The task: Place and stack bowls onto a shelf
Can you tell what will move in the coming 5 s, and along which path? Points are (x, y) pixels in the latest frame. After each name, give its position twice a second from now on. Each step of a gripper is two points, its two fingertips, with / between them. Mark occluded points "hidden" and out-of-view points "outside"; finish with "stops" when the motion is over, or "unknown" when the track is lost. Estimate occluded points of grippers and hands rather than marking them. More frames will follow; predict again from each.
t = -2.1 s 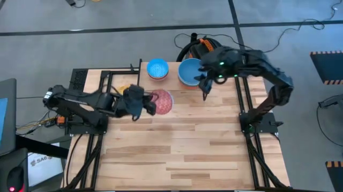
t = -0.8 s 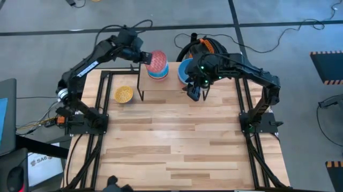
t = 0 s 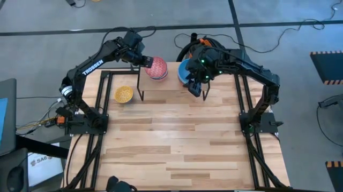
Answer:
robot's left gripper: (146, 63)/(148, 64) (144, 54)/(148, 55) (144, 57)/(149, 60) (129, 84)/(134, 88) (124, 106)/(129, 109) (121, 104)/(124, 108) (123, 103)/(125, 107) (124, 101)/(127, 104) (128, 96)/(131, 100) (131, 96)/(134, 99) (131, 91)/(134, 97)
robot's right gripper: (183, 87)/(186, 79) (182, 86)/(185, 79) (176, 91)/(178, 84) (172, 102)/(172, 94) (170, 120)/(170, 113) (164, 117)/(165, 111) (162, 111)/(164, 105) (164, 114)/(166, 108) (165, 112)/(167, 106) (168, 111)/(170, 105) (168, 110)/(170, 103)

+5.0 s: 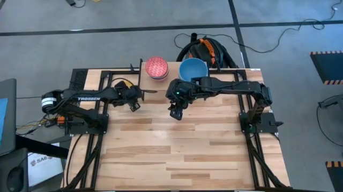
yellow patterned bowl: (125, 90) (124, 89) (123, 91) hidden hidden hidden (155, 136) (158, 139) (161, 139) (162, 135) (163, 131)
robot's left gripper: (131, 91)/(134, 97) (130, 93)/(133, 98) (126, 97)/(129, 101) (128, 102)/(128, 102) (136, 114)/(136, 114) (144, 139)/(144, 139) (151, 146)/(151, 146) (155, 149)/(154, 151) (157, 142)/(155, 150) (148, 130)/(154, 135) (150, 128)/(154, 131)
robot's right gripper: (168, 110)/(170, 103) (168, 111)/(170, 105) (169, 111)/(171, 105) (171, 112)/(172, 105) (179, 119)/(180, 112) (171, 124)/(173, 118) (165, 131)/(166, 126) (163, 132)/(163, 126) (163, 136)/(164, 131) (163, 131)/(163, 130) (163, 121)/(163, 120)

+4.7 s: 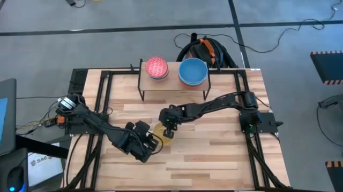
yellow patterned bowl: (163, 133) (164, 130) (164, 125) (163, 103) (163, 58) (155, 67) (156, 65) (158, 64) stops
robot's left gripper: (148, 131)/(153, 134) (151, 127)/(156, 129) (156, 125)/(158, 126) (147, 109)/(153, 112) (143, 100)/(150, 102) (139, 94)/(146, 96) (138, 94)/(145, 97) (140, 94)/(146, 96) (133, 85)/(140, 88) (143, 84)/(148, 89) (155, 95)/(155, 96)
robot's right gripper: (163, 126)/(163, 125) (164, 120)/(164, 119) (165, 118)/(165, 116) (163, 95)/(164, 94) (166, 51)/(166, 50) (156, 57)/(157, 56) (160, 57)/(160, 56) (162, 56)/(163, 54) (162, 52)/(165, 48) (168, 57)/(169, 53) (186, 84)/(186, 83)

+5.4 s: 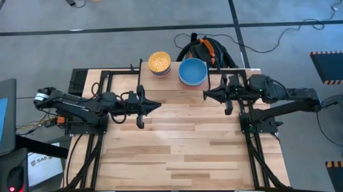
robot's left gripper: (161, 104)/(161, 104) (153, 108)/(153, 108) (140, 110)/(140, 110) (136, 112)/(136, 112) (134, 112)/(134, 112) (135, 114)/(135, 114) stops
robot's right gripper: (204, 93)/(204, 93) (211, 103)/(211, 103) (215, 108)/(215, 108) (217, 108)/(217, 108) (217, 110)/(217, 110) (216, 114)/(216, 114) (215, 117)/(215, 117) stops

